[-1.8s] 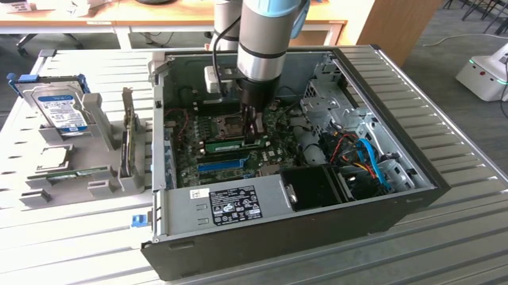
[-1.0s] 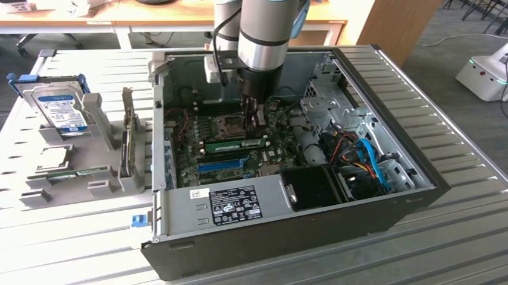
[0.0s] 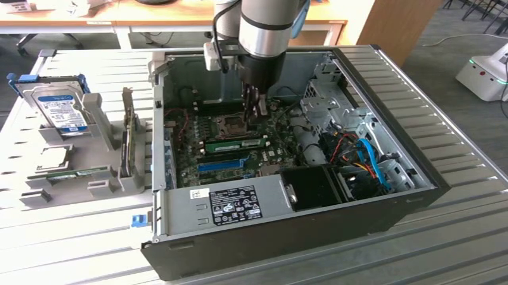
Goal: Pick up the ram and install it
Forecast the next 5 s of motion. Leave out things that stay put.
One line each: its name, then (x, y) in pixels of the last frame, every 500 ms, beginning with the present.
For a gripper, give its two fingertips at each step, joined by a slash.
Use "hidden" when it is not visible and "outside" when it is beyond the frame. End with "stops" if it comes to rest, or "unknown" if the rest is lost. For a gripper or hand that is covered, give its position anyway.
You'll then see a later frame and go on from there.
robot gripper: (252, 129)/(252, 127) (252, 126)/(252, 123) (253, 123)/(253, 120) (253, 120)/(253, 117) (253, 117)/(253, 115) (254, 115)/(254, 112) (254, 113)/(254, 111) (254, 112)/(254, 109) stops

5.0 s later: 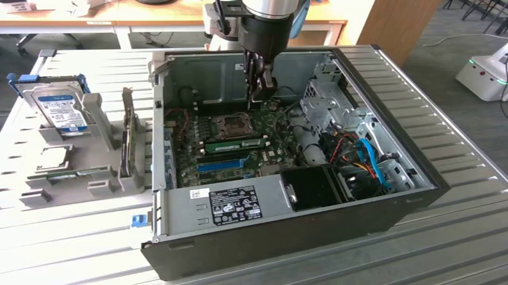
robot gripper: (255, 108)/(255, 106) (255, 108)/(255, 106) (255, 107)/(254, 103) (255, 105)/(254, 101) (255, 105)/(254, 101) (256, 105)/(255, 101) (256, 105)/(256, 101) (262, 105)/(261, 101) (267, 104)/(266, 100) stops

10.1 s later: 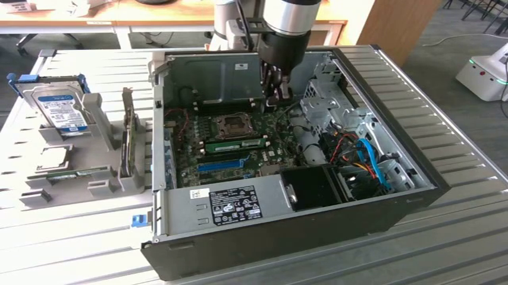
robot gripper: (269, 112)/(268, 108) (269, 114)/(268, 110) (268, 116)/(267, 112) (268, 117)/(267, 113) (268, 119)/(267, 115) (268, 120)/(267, 116) stops

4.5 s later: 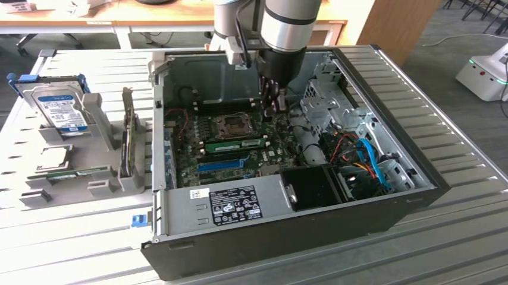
robot gripper: (268, 122)/(267, 118) (267, 123)/(266, 119) (267, 124)/(266, 120) (267, 126)/(266, 122) (267, 127)/(266, 123) (266, 128)/(265, 124) (266, 129)/(265, 125) (266, 131)/(265, 127) (265, 132)/(265, 128) stops

